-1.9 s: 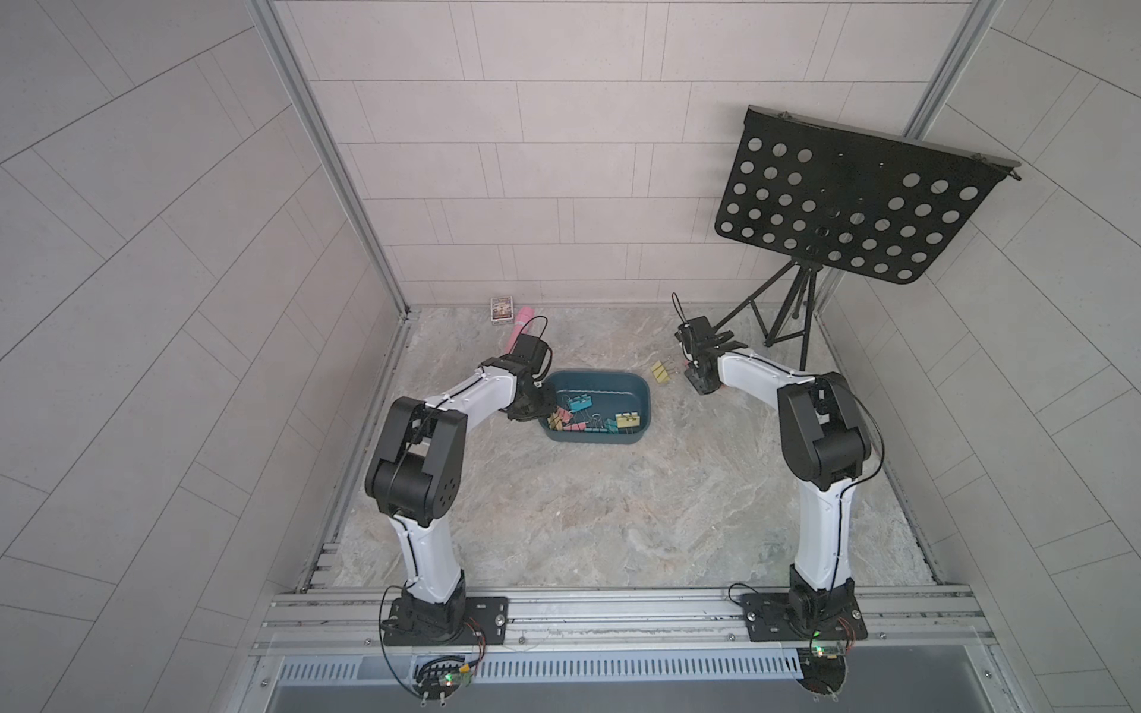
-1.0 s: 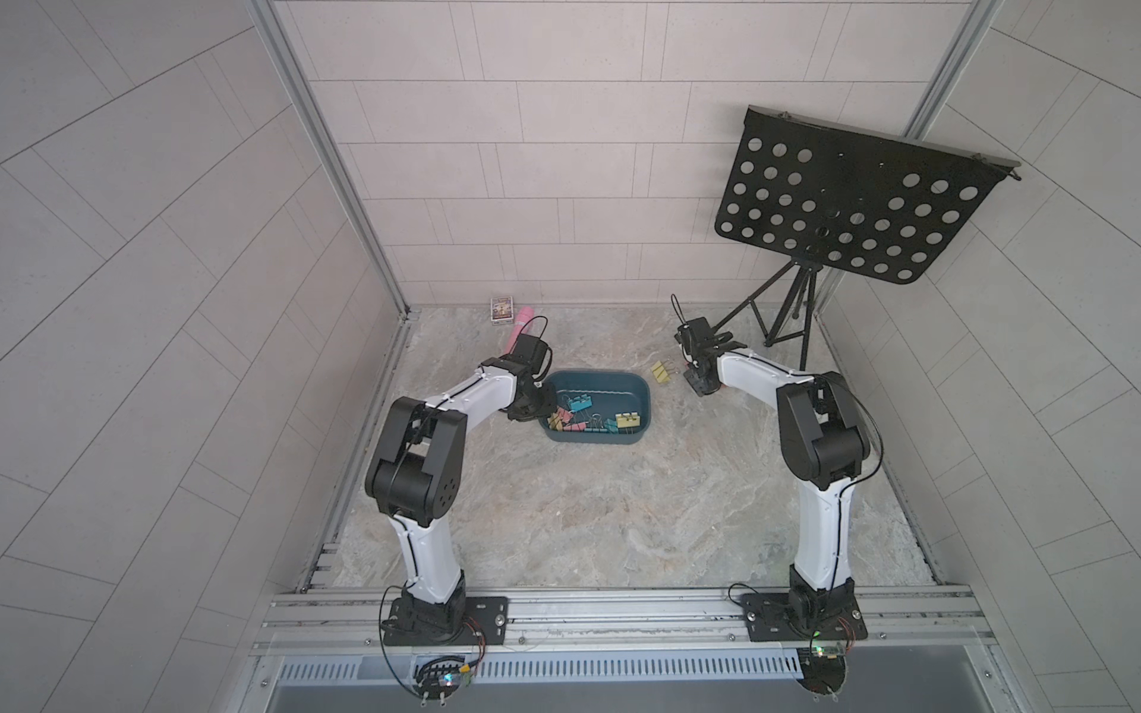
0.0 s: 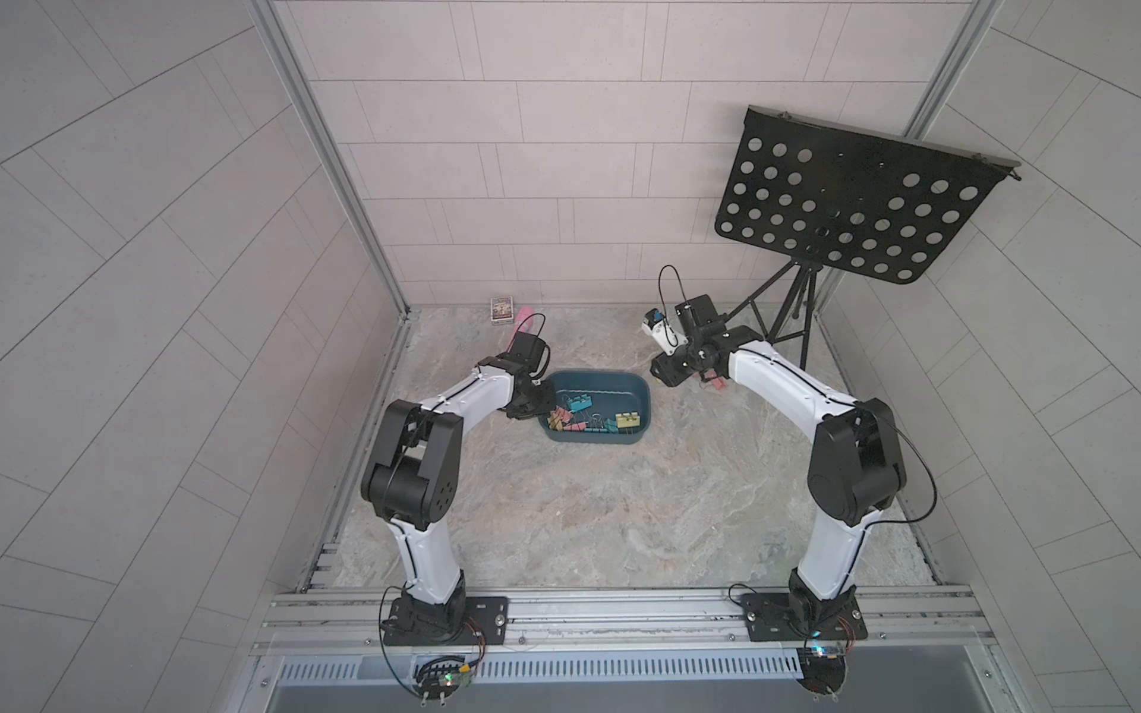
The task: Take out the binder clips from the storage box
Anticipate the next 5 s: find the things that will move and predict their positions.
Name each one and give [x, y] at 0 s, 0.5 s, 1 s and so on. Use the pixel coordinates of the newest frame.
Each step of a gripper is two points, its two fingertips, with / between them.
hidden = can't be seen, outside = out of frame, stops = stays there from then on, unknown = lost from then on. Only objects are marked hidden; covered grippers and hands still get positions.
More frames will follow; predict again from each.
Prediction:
teal binder clip: [595, 422] [595, 422] [595, 422] [595, 422] [594, 422] [598, 414] [618, 393] [672, 382] [672, 387] stops
right gripper: [653, 371]/[661, 380] [618, 394]/[626, 401] [596, 411]/[603, 416] [593, 417]/[600, 422] [593, 416]/[598, 420] [599, 406]/[602, 409] [621, 383]/[625, 387] [676, 373]/[678, 376] [676, 379]/[678, 382] stops

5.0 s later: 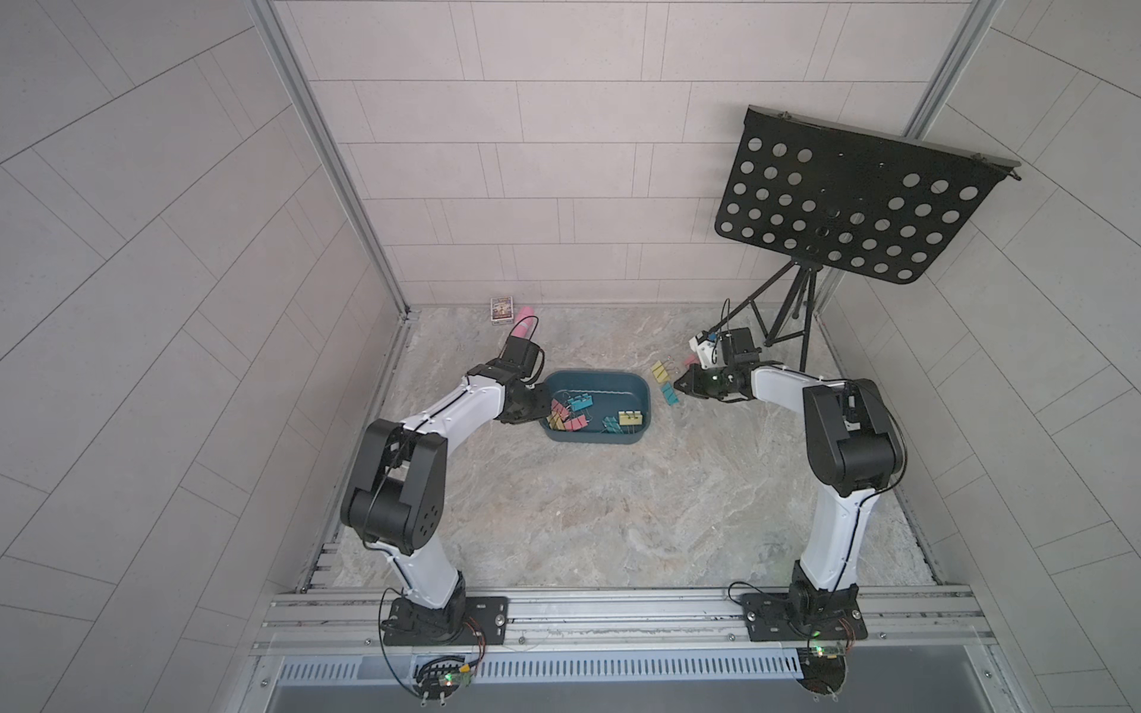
yellow binder clip: [631, 419] [631, 419] [631, 419] [631, 419] [631, 419] [629, 419] [623, 411] [622, 398] [674, 384] hidden hidden
right gripper: [674, 385]/[676, 389] [675, 383]/[678, 389] [680, 374]/[684, 381] [644, 376]/[650, 383] [632, 409]/[640, 417] [627, 415]/[635, 421] [622, 411]/[628, 415] [624, 398]/[629, 402] [676, 384]/[681, 388] [688, 391]/[693, 394] [694, 396]/[699, 400]

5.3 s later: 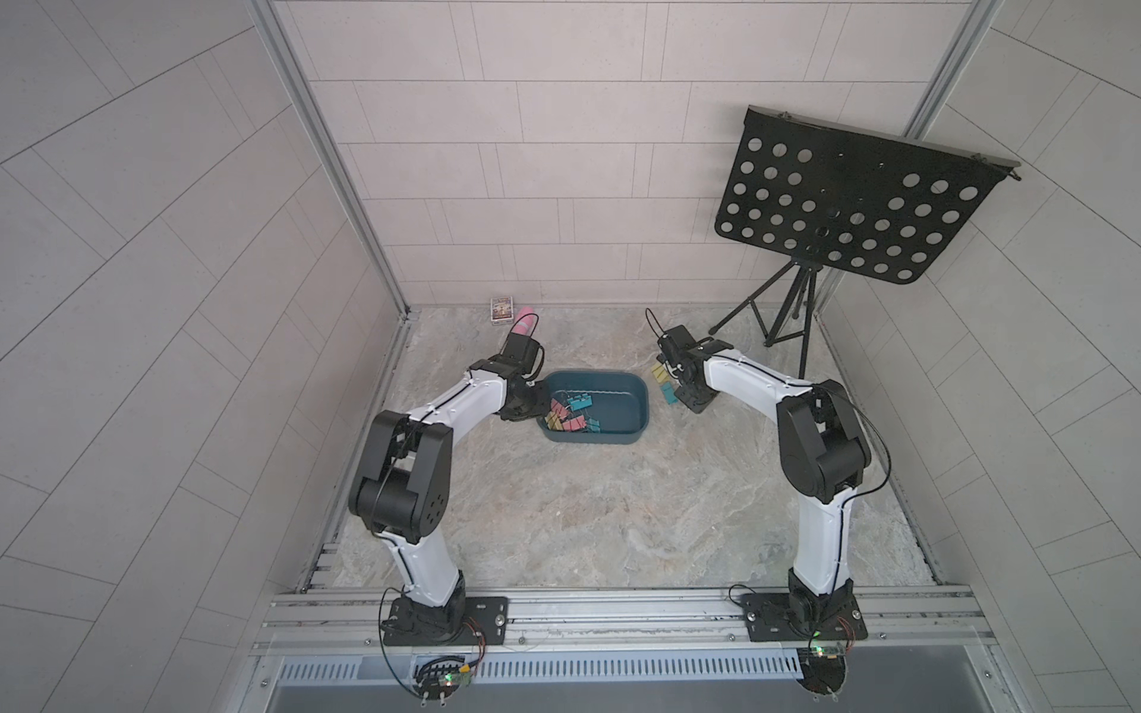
right gripper: [695, 397]/[701, 401] [695, 397]/[701, 401] [695, 397]/[701, 402] [690, 396]/[699, 403] [675, 385]/[684, 392] [624, 378]/[630, 386] [584, 389]/[590, 396] [578, 394]/[585, 401] stops

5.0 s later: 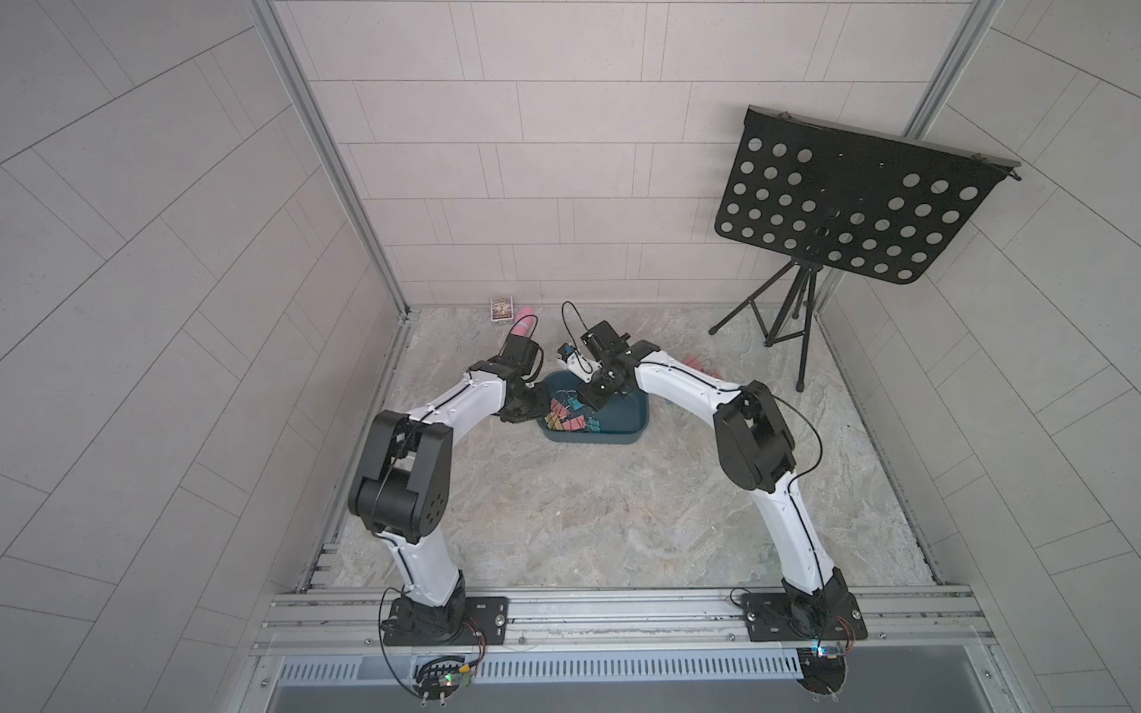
teal binder clip: [579, 403] [581, 405] [597, 392] [610, 380] hidden hidden hidden hidden hidden hidden [743, 412]
right gripper: [579, 401]/[585, 405] [583, 403]/[588, 406] [600, 391]/[605, 394] [627, 382]/[633, 386] [669, 389]/[674, 392] [711, 396]/[716, 399] [724, 399]/[730, 403] [727, 401]/[733, 405] [727, 403]/[733, 407] [723, 400]/[732, 407] [719, 395]/[728, 402]

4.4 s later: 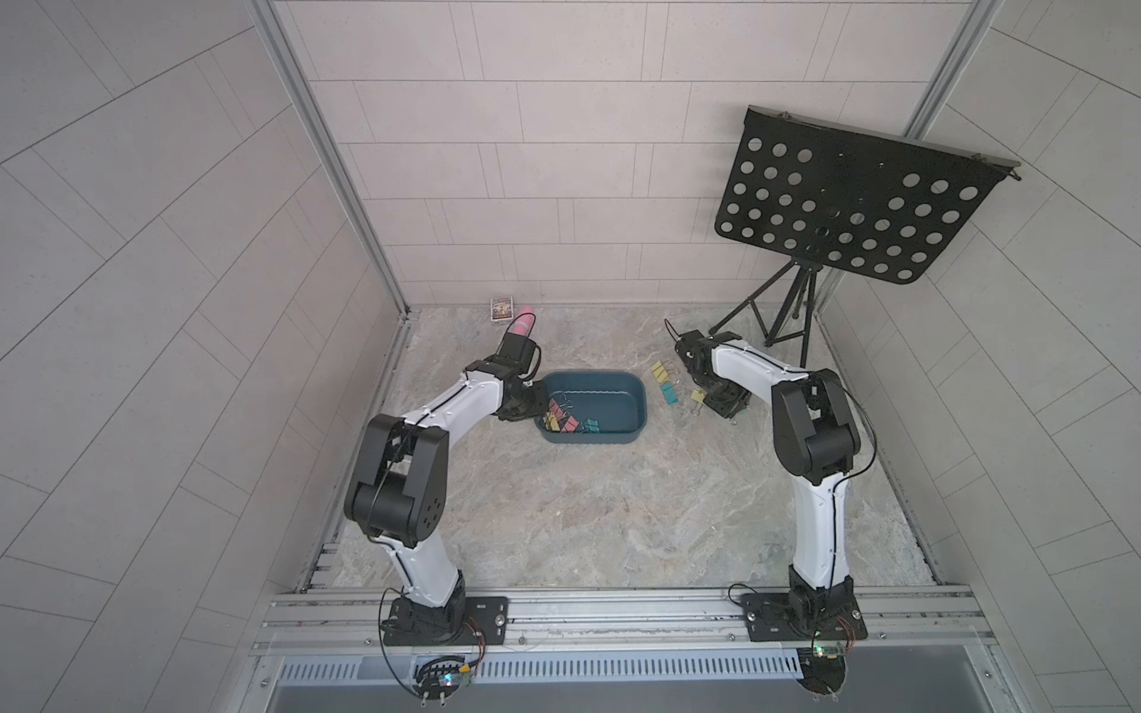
pink binder clip: [556, 412] [556, 412] [556, 412] [556, 412] [556, 412] [556, 412] [556, 412] [561, 409] [586, 395] [628, 380] [671, 390]
right gripper: [724, 401]/[733, 408] [719, 395]/[728, 403] [699, 380]/[707, 387] [635, 368]/[641, 377] [574, 380]/[580, 389] [561, 390]/[566, 397] [557, 396]/[562, 402] [563, 395]/[566, 399] [590, 383]/[593, 386] [636, 367]/[638, 371] [680, 378]/[681, 381]

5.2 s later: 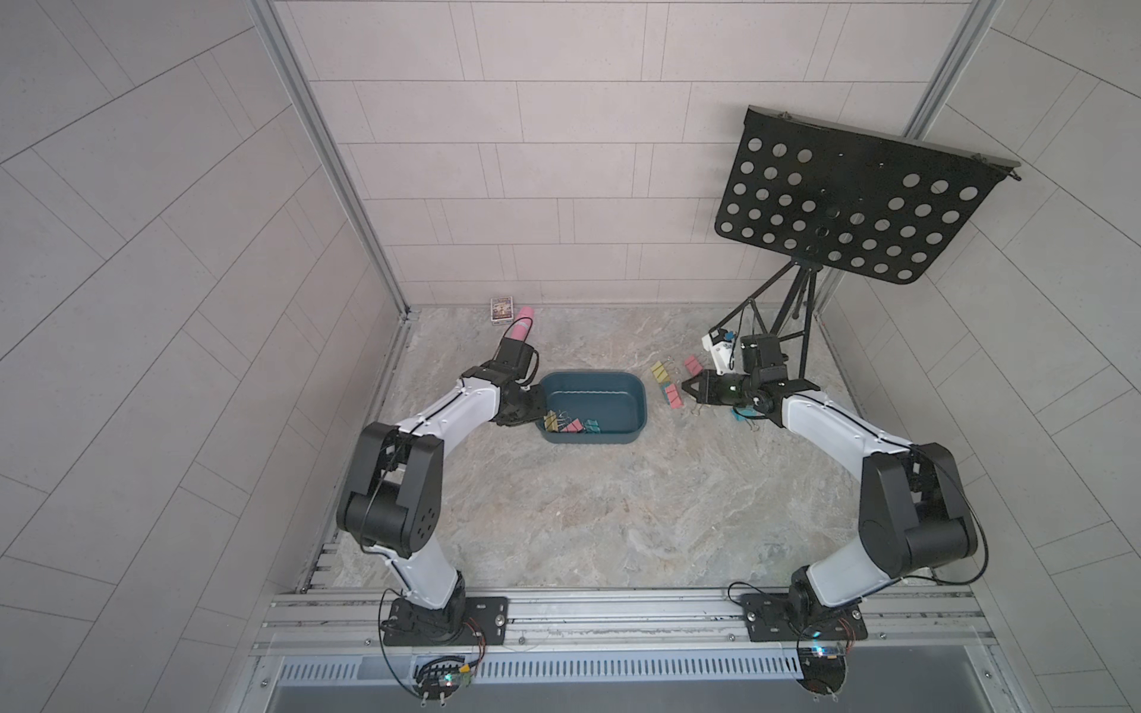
pink binder clip: [672, 396] [674, 415] stops
right gripper: [681, 383]/[683, 387] [679, 403]/[681, 406] [681, 404]/[682, 408] [681, 405]/[684, 410] [683, 403]/[687, 411] [649, 379]/[653, 386] [586, 398]/[591, 405] [565, 411]/[572, 418] [562, 415]/[568, 421] [563, 417]/[568, 421] [572, 412]/[576, 416]

